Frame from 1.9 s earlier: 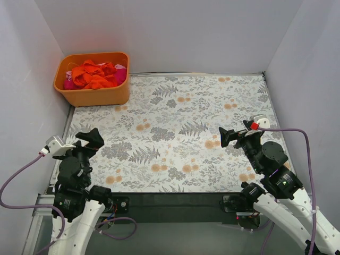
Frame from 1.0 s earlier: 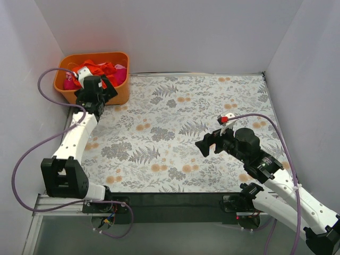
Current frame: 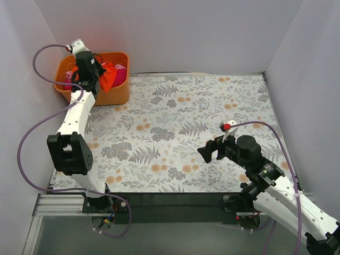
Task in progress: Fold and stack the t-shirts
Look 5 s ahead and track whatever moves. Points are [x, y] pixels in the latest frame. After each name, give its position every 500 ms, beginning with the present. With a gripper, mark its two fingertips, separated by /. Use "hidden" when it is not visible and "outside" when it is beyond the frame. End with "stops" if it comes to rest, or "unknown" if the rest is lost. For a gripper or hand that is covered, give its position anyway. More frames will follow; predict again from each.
orange t-shirt: [97, 75] [175, 85] [219, 123] [155, 125] [172, 126] [189, 126] [200, 126] [200, 126] [197, 128] [194, 129] [191, 131]
robot's left gripper: [98, 66]/[100, 65] [190, 50]/[192, 51] [187, 78]/[189, 78] [168, 97]/[170, 97] [201, 82]/[205, 82] [179, 108]/[197, 111] [153, 132]/[170, 132] [155, 136]/[171, 136] [154, 132]/[157, 132] [115, 109]/[118, 108] [127, 121]/[129, 121]
robot's right gripper: [198, 148]/[214, 139] [210, 137]/[229, 130] [216, 135]/[237, 129] [205, 143]/[224, 134] [207, 144]/[225, 135] [211, 142]/[229, 135] [222, 141]/[241, 140] [228, 137]/[244, 142] [240, 138]/[241, 138] [268, 95]/[269, 96] [245, 88]/[249, 88]

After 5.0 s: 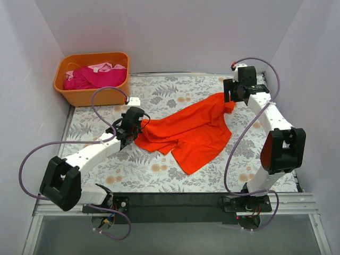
orange t-shirt: [191, 131] [191, 131] [191, 131] [191, 131] [187, 125] [186, 124] [185, 124] [183, 123] [182, 121] [180, 120] [182, 124]
robot's left gripper: [132, 125]/[135, 125] [131, 123]/[134, 124] [131, 125]/[133, 125] [131, 125]/[133, 125] [125, 128]/[128, 128] [119, 132]/[130, 131] [118, 132]/[129, 130] [116, 126]/[127, 123] [121, 133]/[131, 129] [124, 125]/[126, 125] [118, 142]/[125, 137]
robot's right gripper: [226, 99]/[239, 97] [192, 161]/[200, 152] [189, 181]/[194, 171] [190, 171]/[191, 170] [206, 141]/[207, 141] [213, 133]/[213, 133] [226, 123]/[227, 123] [228, 123]/[229, 122] [230, 119]/[231, 119] [234, 117]/[235, 117] [244, 110]/[245, 110]

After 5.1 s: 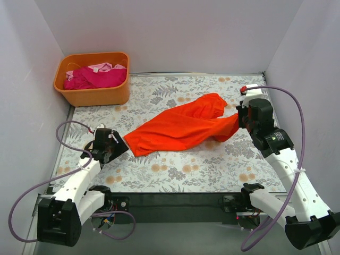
orange t-shirt: [183, 125] [183, 127] [183, 127] [183, 127] [183, 127] [179, 123] [175, 102] [176, 90] [175, 115] [173, 140] [172, 147]
robot's left gripper: [116, 154]/[127, 147] [132, 145]/[141, 142] [143, 139]/[152, 139] [145, 142]/[153, 142] [148, 143]/[153, 143] [143, 133]/[145, 133] [115, 68]/[117, 67] [80, 50]/[83, 50] [82, 53]/[85, 53] [122, 108]/[125, 108] [122, 100]/[124, 100]
robot's right gripper: [242, 113]/[243, 113] [234, 117]/[235, 117] [231, 119]/[232, 119] [231, 120]/[232, 120] [231, 120]/[232, 120] [233, 119]/[234, 119] [247, 73]/[248, 73] [297, 52]/[299, 52] [298, 50]/[300, 49] [224, 94]/[225, 93] [219, 95]/[219, 95]

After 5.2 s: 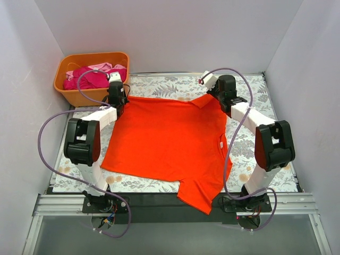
orange t-shirt: [172, 145] [172, 143] [172, 145] [172, 145] [172, 145] [172, 145] [172, 145] [174, 143] [177, 140] [179, 138] [180, 138]
robot's left gripper: [120, 97]/[122, 97] [116, 101]/[118, 100] [114, 101]/[120, 99] [111, 103]/[125, 97] [121, 145]/[134, 139] [122, 145]/[134, 140] [123, 144]/[133, 140] [123, 144]/[133, 140] [121, 146]/[130, 141] [127, 148]/[134, 142] [122, 149]/[133, 140]
robot's right gripper: [219, 89]/[220, 89] [214, 85]/[215, 85] [209, 87]/[214, 82] [228, 93]/[237, 91] [227, 117]/[233, 118] [222, 122]/[223, 122] [217, 115]/[218, 115] [232, 119]/[237, 119] [218, 126]/[223, 127] [231, 114]/[235, 115] [207, 121]/[215, 121]

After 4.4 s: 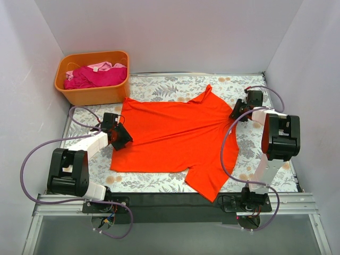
orange t-shirt: [179, 138] [180, 138] [181, 138] [182, 139] [183, 140] [184, 141] [183, 143] [182, 146] stops
robot's left gripper: [125, 147]/[132, 141] [126, 150]/[135, 143] [111, 142]/[124, 133] [110, 144]/[123, 135] [112, 148]/[125, 139] [118, 151]/[127, 144] [102, 137]/[114, 129] [97, 140]/[110, 131] [98, 140]/[111, 131] [111, 121]/[124, 116] [116, 115]/[124, 111]
robot's right gripper: [230, 117]/[234, 118] [219, 118]/[226, 118] [203, 155]/[211, 152] [208, 164]/[217, 162] [211, 165]/[221, 163] [194, 153]/[201, 150] [150, 166]/[153, 158] [147, 179]/[147, 171] [149, 182]/[149, 173] [197, 111]/[203, 106] [221, 99]/[227, 98]

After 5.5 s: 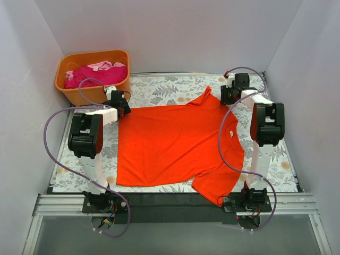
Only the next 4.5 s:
orange t-shirt: [182, 146] [182, 146] [182, 146] [182, 146] [182, 145] [182, 144] [182, 144] [183, 149] [184, 152] [184, 152]
robot's left gripper: [114, 115]/[125, 110] [114, 114]/[125, 109] [115, 112]/[125, 108] [119, 111]/[122, 110] [119, 111]/[121, 110] [118, 107]/[120, 106] [117, 107]/[119, 106] [116, 119]/[118, 118] [117, 129]/[119, 128] [118, 133]/[120, 132]
robot's right gripper: [221, 103]/[226, 102] [219, 103]/[224, 102] [221, 103]/[222, 103] [222, 103]/[222, 103] [224, 102]/[225, 102] [226, 96]/[227, 96] [230, 99]/[231, 99] [230, 110]/[231, 110] [230, 120]/[231, 120] [231, 122]/[232, 122]

